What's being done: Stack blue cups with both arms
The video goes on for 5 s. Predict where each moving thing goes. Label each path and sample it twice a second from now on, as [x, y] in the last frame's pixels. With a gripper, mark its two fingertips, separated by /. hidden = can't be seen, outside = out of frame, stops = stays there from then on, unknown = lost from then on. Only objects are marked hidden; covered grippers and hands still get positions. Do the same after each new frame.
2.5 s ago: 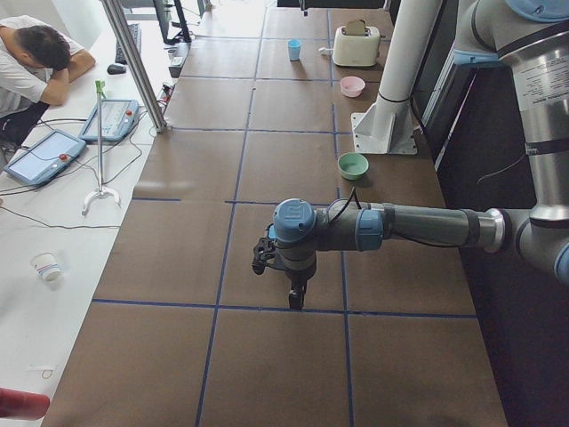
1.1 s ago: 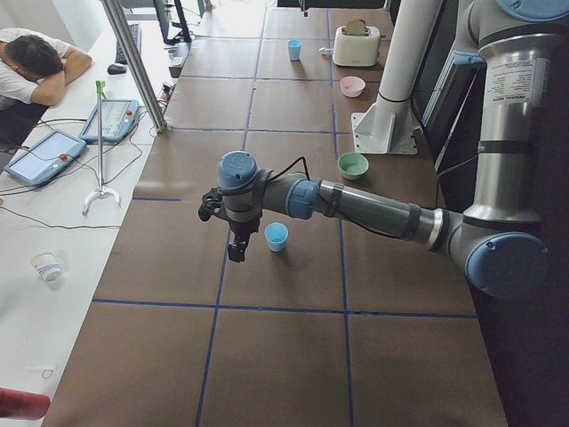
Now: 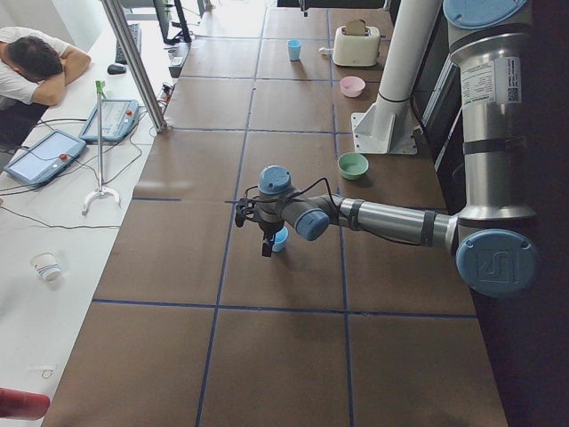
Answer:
light blue cup: [276, 237] [276, 237] [275, 230] [270, 211] [266, 191] [272, 157] [279, 122] stops
robot's left gripper: [268, 255]/[272, 232] [276, 254]/[280, 232] [280, 255]/[281, 242] [278, 244]/[278, 242] [266, 205]/[266, 205] [273, 153]/[273, 152] [282, 129]/[282, 128] [286, 128]/[286, 125] [284, 126]/[284, 114] [266, 149]/[272, 133] [239, 212]/[252, 191]

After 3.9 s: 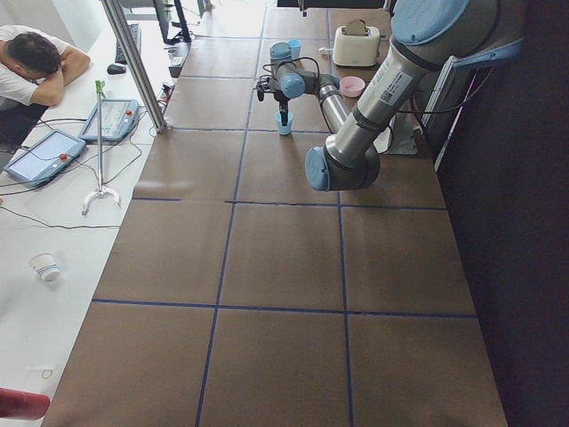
light blue cup: [294, 50] [294, 50] [294, 50] [294, 50] [294, 50] [294, 50] [294, 50] [294, 50] [293, 51] [284, 61] [276, 71]
robot's left gripper: [285, 126]/[284, 115] [270, 143]/[274, 127] [242, 201]/[254, 182] [256, 285]/[267, 256] [284, 317]/[291, 284] stops
robot's right gripper: [305, 18]/[302, 13] [300, 16]/[297, 11] [296, 15]/[293, 10] [295, 13]/[292, 7] [293, 16]/[292, 9] [293, 28]/[293, 21] [295, 42]/[295, 34] [296, 49]/[296, 41] [294, 50]/[294, 48] [287, 49]/[287, 49] [278, 68]/[278, 68]

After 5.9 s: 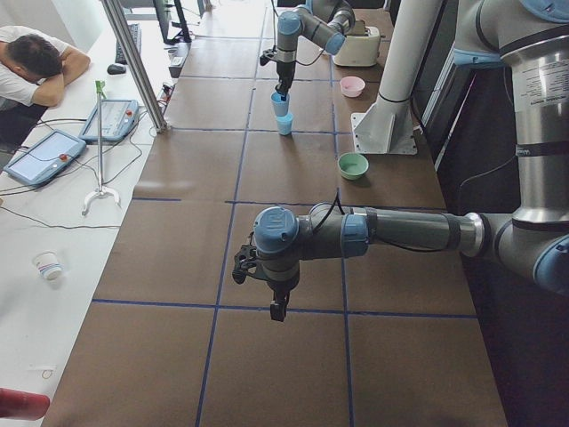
light blue cup: [280, 104] [281, 109] [283, 115] stops
robot's right gripper: [284, 101]/[284, 101] [287, 105]/[288, 105] [282, 106]/[288, 97] [265, 72]/[270, 62] [272, 30]/[271, 22] [296, 6]/outside [305, 5]/outside stops

